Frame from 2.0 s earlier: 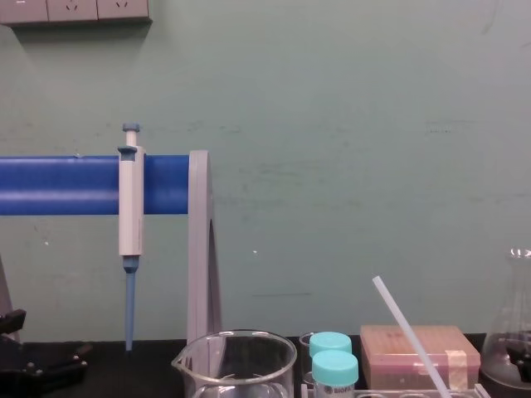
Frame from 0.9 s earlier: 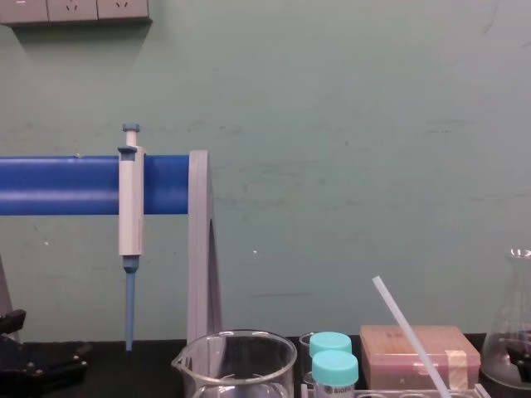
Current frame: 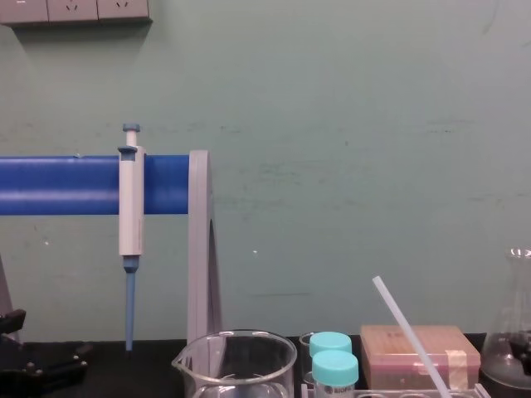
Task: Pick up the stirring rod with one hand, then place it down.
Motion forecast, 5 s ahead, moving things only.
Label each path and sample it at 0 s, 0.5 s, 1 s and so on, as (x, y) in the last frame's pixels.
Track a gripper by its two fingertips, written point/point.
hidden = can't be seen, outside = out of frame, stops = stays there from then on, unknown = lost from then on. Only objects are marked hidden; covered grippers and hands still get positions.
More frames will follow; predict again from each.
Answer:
translucent white stirring rod: (436, 381) (436, 381) (436, 381) (436, 381) (436, 381) (436, 381) (437, 381) (437, 379) (438, 360) (441, 320) (448, 240)
right black gripper: (527, 365)/(514, 348) (496, 302)/(529, 284) (417, 316)/(456, 288) (381, 352)/(421, 317) (367, 356)/(409, 322) (370, 352)/(406, 324) (380, 345)/(400, 329) (388, 338)/(395, 331) (393, 315)/(400, 309) (404, 271)/(411, 265) (418, 187)/(425, 182)

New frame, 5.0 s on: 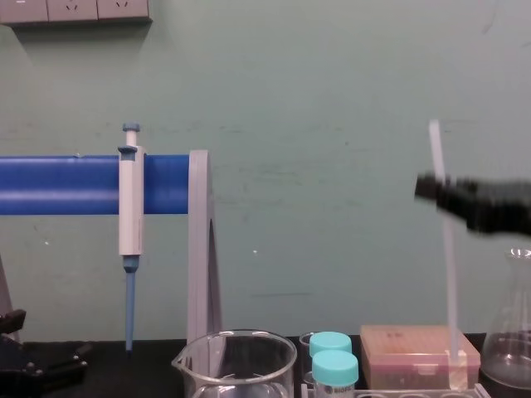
translucent white stirring rod: (448, 240) (441, 157) (438, 158) (437, 162) (437, 163) (437, 165) (437, 168) (437, 176) (442, 194) (461, 249) (470, 294)
right black gripper: (418, 187)/(425, 182) (418, 104)/(426, 100) (414, 106)/(421, 102) (413, 109)/(420, 105) (413, 110)/(420, 106) (413, 112)/(420, 107) (412, 114)/(420, 110) (412, 122)/(419, 118) (415, 139)/(423, 135) (430, 191)/(437, 186) (437, 233)/(444, 228)

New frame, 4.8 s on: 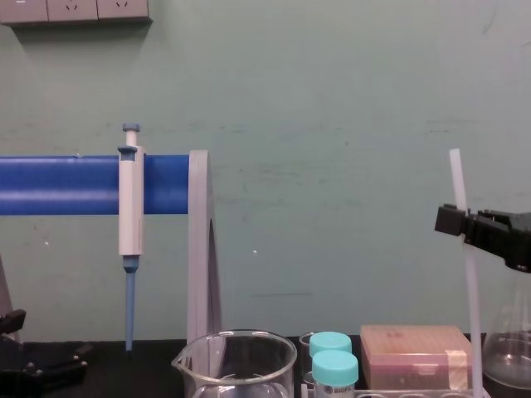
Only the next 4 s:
translucent white stirring rod: (471, 280) (468, 313) (463, 348) (459, 367) (454, 370) (445, 376) (439, 381) stops
right black gripper: (439, 220)/(446, 215) (435, 253)/(442, 248) (430, 290)/(437, 284) (425, 313)/(432, 306) (419, 317)/(431, 307) (414, 312)/(439, 293) (425, 315)/(451, 292) (459, 332)/(467, 317) (487, 346)/(480, 336)

